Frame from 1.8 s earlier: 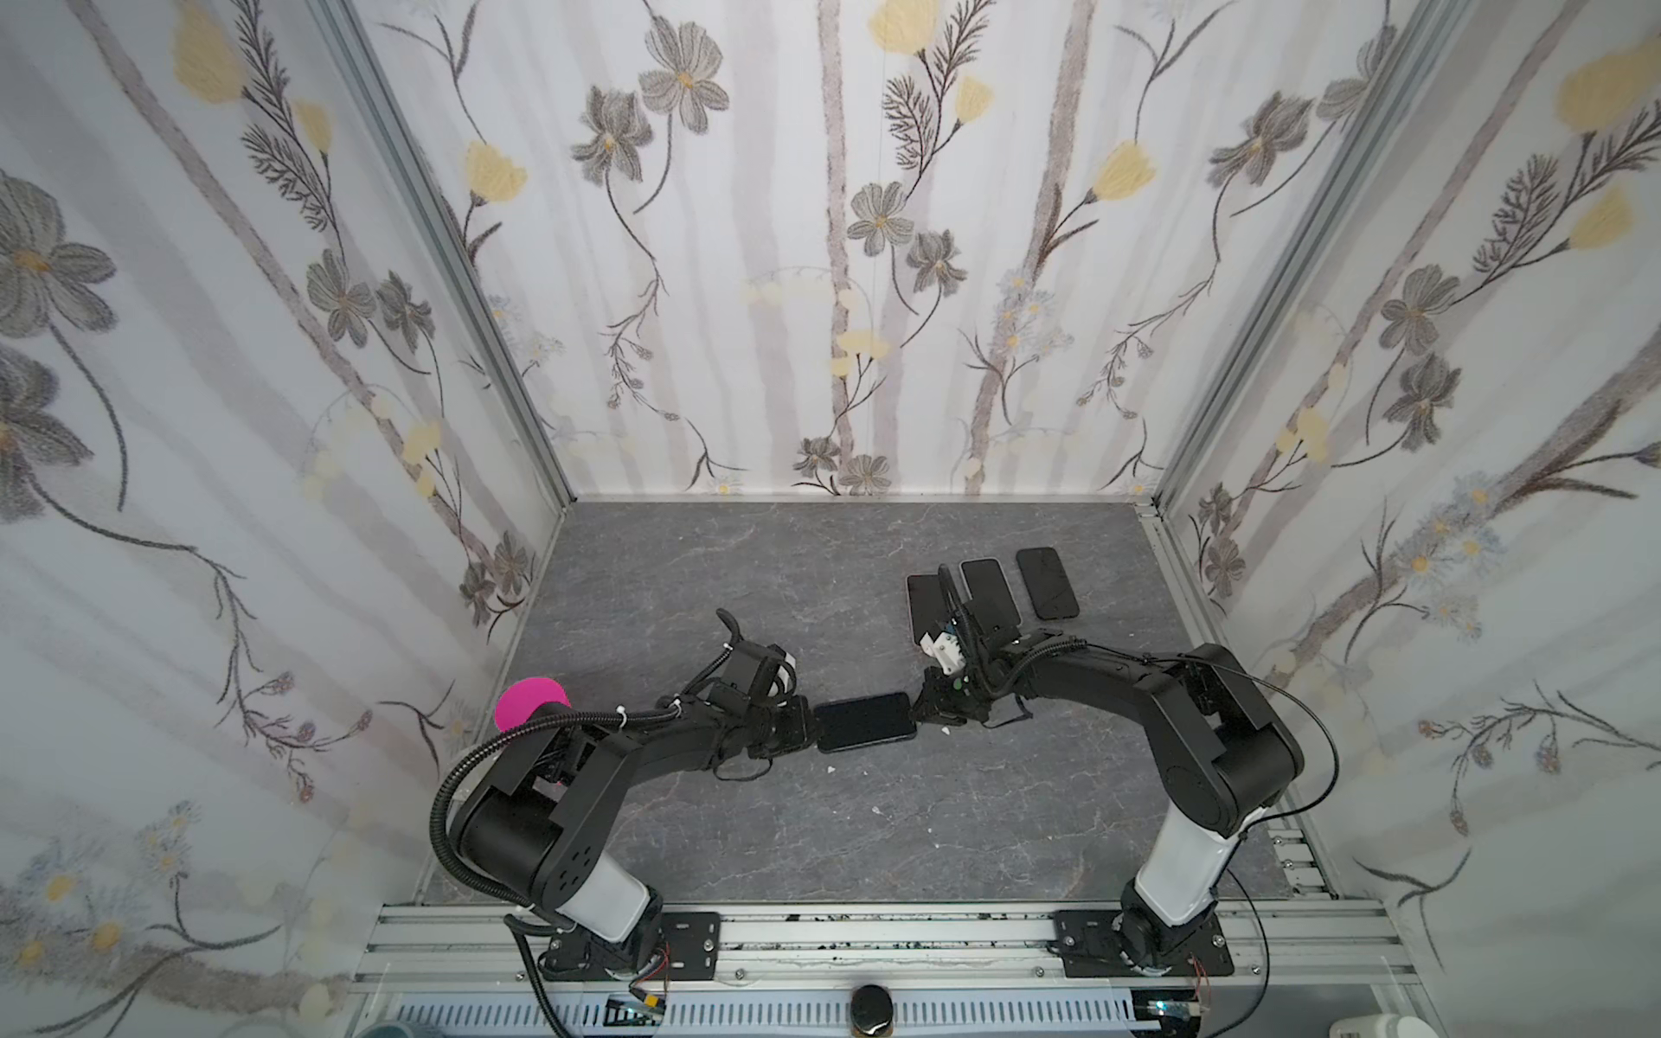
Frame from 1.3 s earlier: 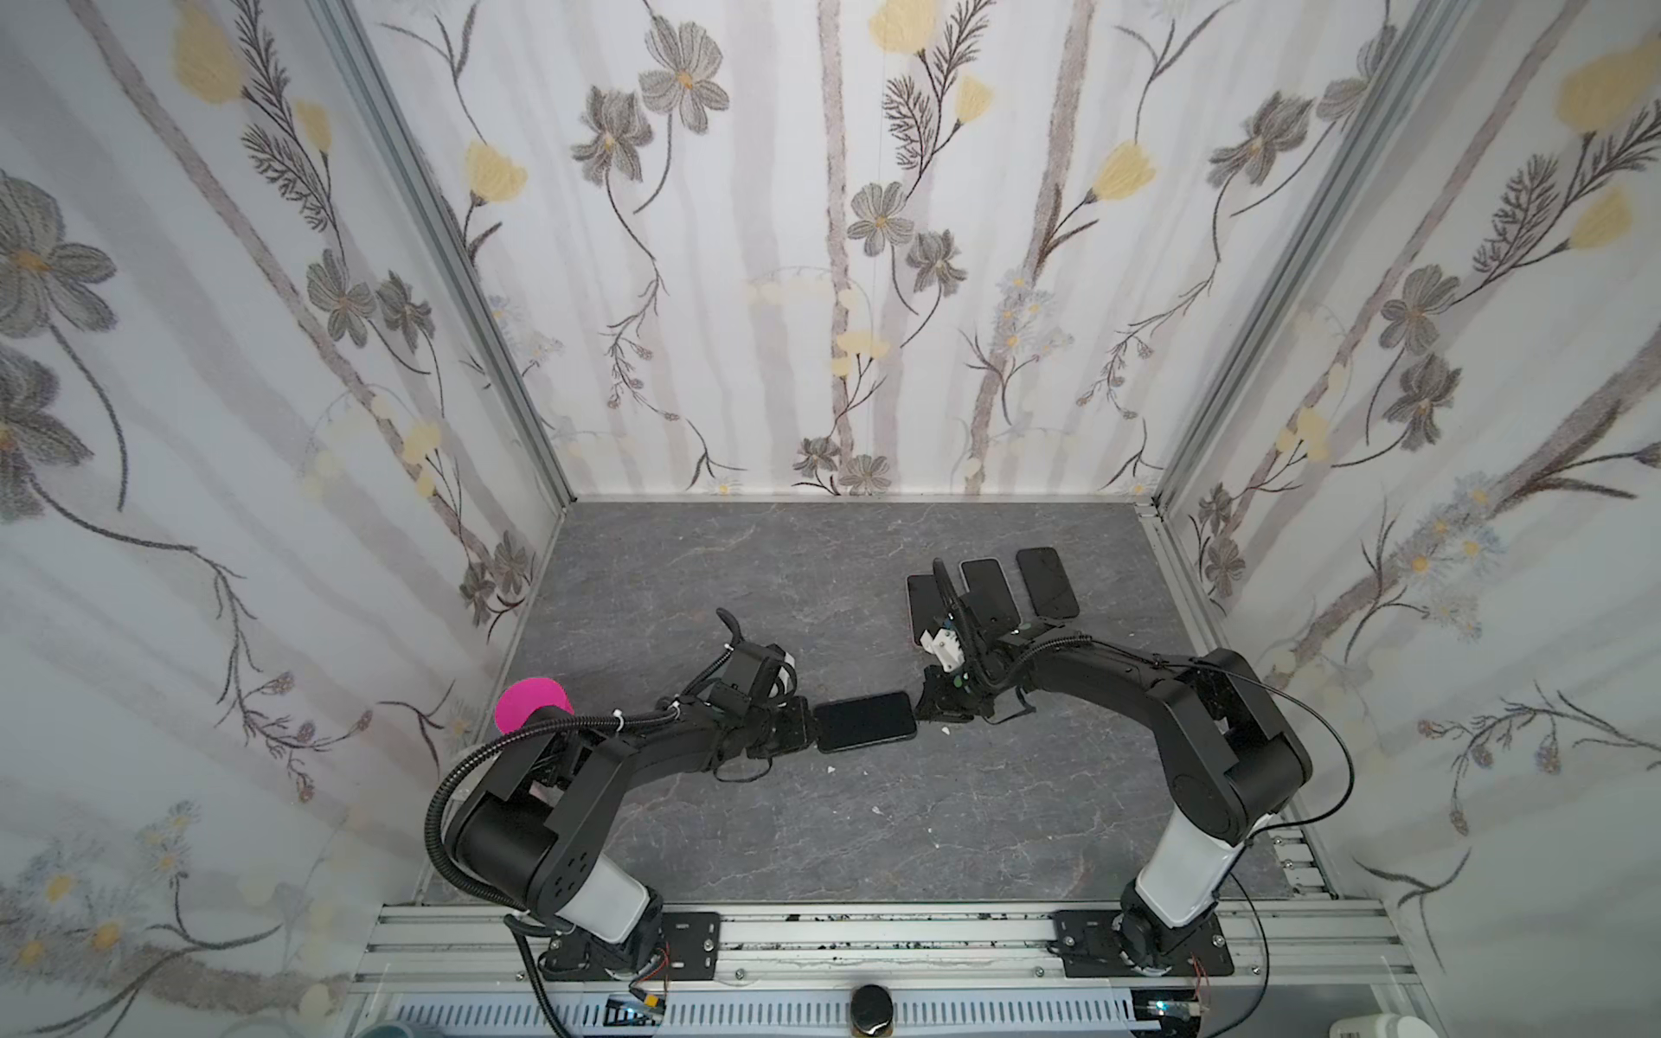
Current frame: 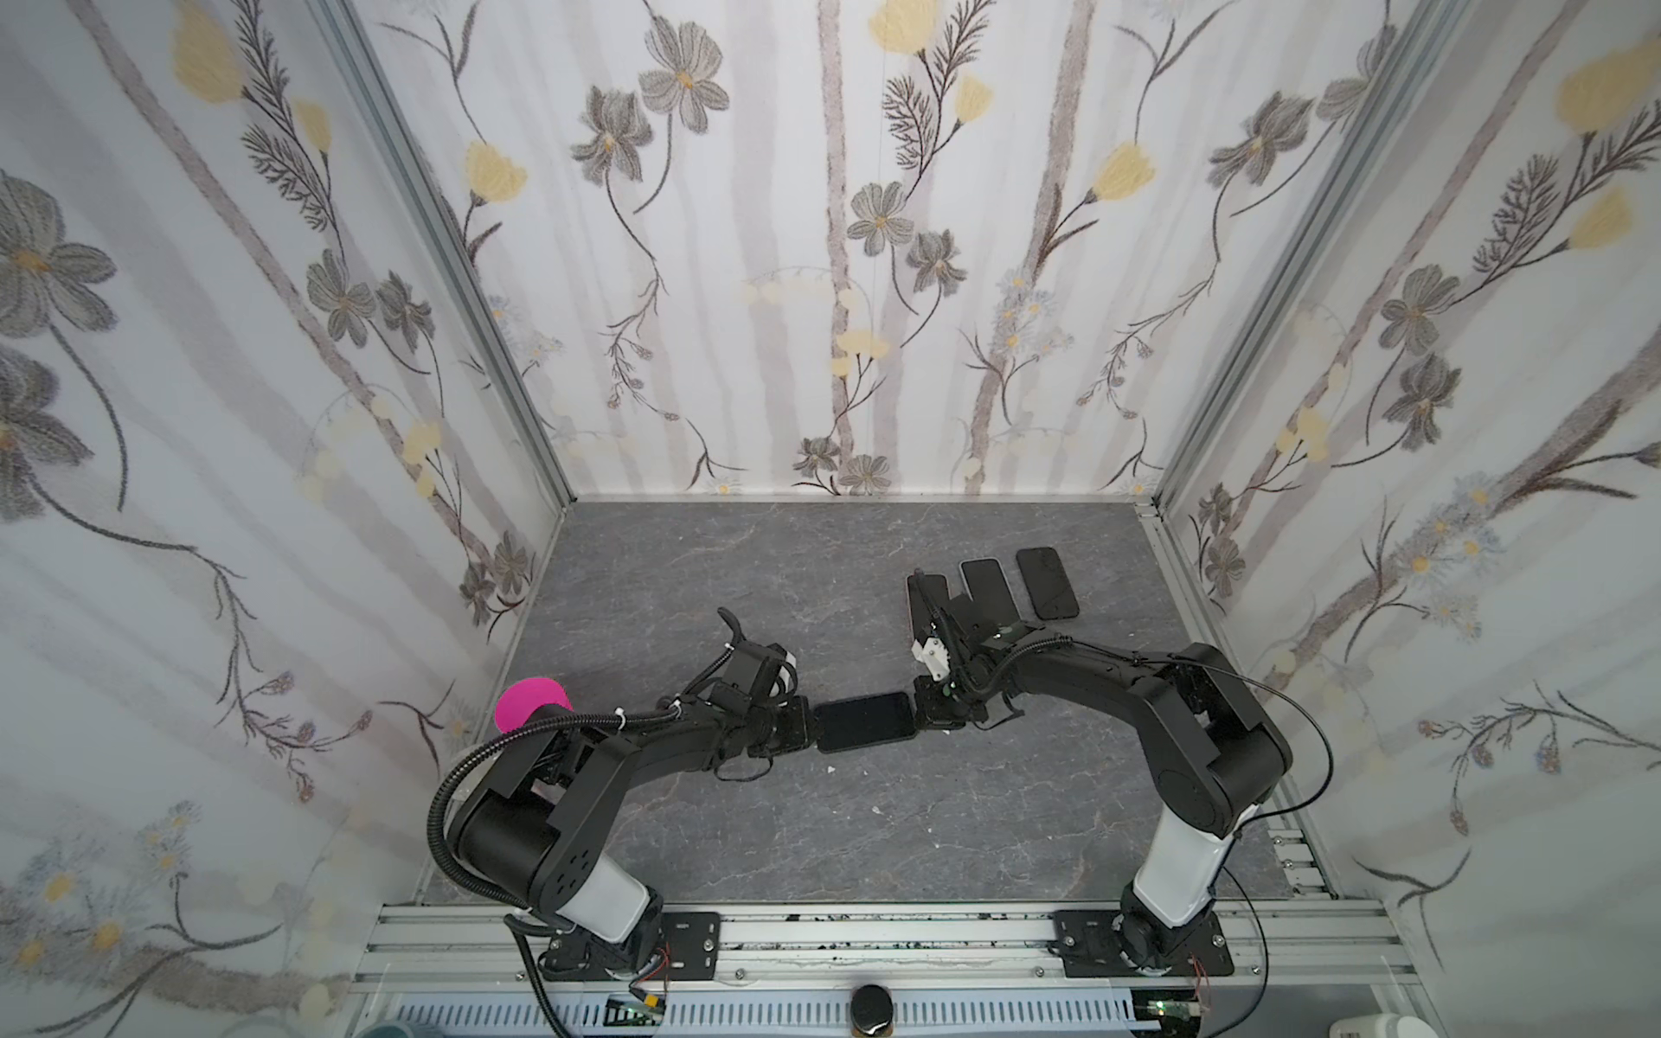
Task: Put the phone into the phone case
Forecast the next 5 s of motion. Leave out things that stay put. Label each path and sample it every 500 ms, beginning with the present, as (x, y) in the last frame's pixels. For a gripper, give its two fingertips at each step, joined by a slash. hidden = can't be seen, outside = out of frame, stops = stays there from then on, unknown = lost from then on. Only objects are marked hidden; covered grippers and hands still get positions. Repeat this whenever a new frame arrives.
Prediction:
robot's left gripper: (812, 733)/(821, 730) (812, 733)/(820, 730) (810, 713)/(821, 711) (810, 716)/(821, 713) (808, 719)/(820, 716) (807, 724)/(818, 721) (808, 724)/(818, 722) (800, 661)/(815, 660) (742, 643)/(792, 660) (747, 686)/(800, 734) (741, 686)/(797, 729)
robot's right gripper: (917, 732)/(919, 732) (916, 725)/(921, 725) (912, 689)/(922, 688) (906, 694)/(915, 693) (908, 702)/(913, 701) (909, 709)/(913, 709) (907, 708)/(913, 707) (884, 641)/(896, 635) (879, 649)/(903, 613) (879, 735)/(880, 669) (882, 751)/(878, 690)

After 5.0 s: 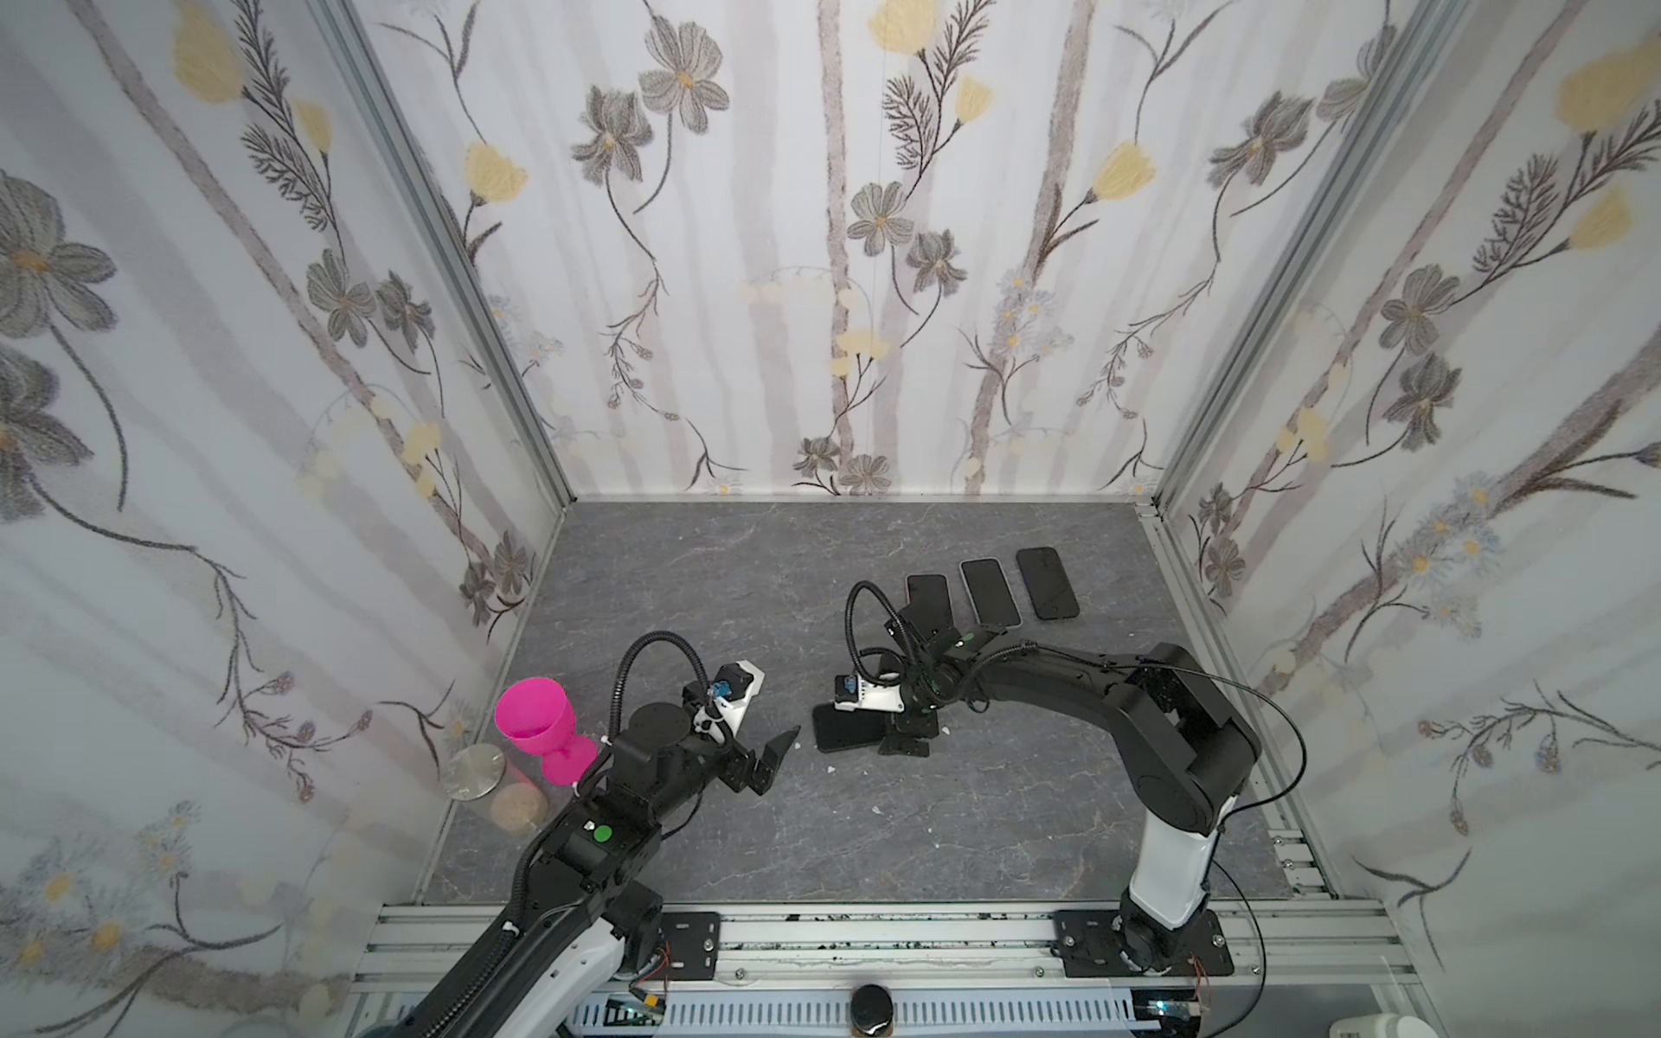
black phone in case: (864, 721) (864, 721) (861, 699) (860, 673) (861, 644) (859, 638) (862, 636) (866, 631) stops
robot's left gripper: (741, 686)/(797, 729) (739, 685)/(796, 728) (738, 685)/(795, 727) (737, 684)/(794, 726) (731, 680)/(790, 720) (729, 678)/(788, 718) (726, 677)/(786, 716) (725, 677)/(786, 715) (725, 677)/(785, 715) (690, 635)/(761, 648) (613, 640)/(680, 625)
robot's right gripper: (882, 751)/(878, 690) (876, 750)/(873, 695) (869, 730)/(873, 687) (852, 684)/(882, 654) (831, 631)/(875, 622) (831, 624)/(875, 620) (831, 626)/(877, 621) (842, 614)/(885, 610) (845, 601)/(891, 601) (885, 542)/(941, 544) (1095, 614)/(1161, 633)

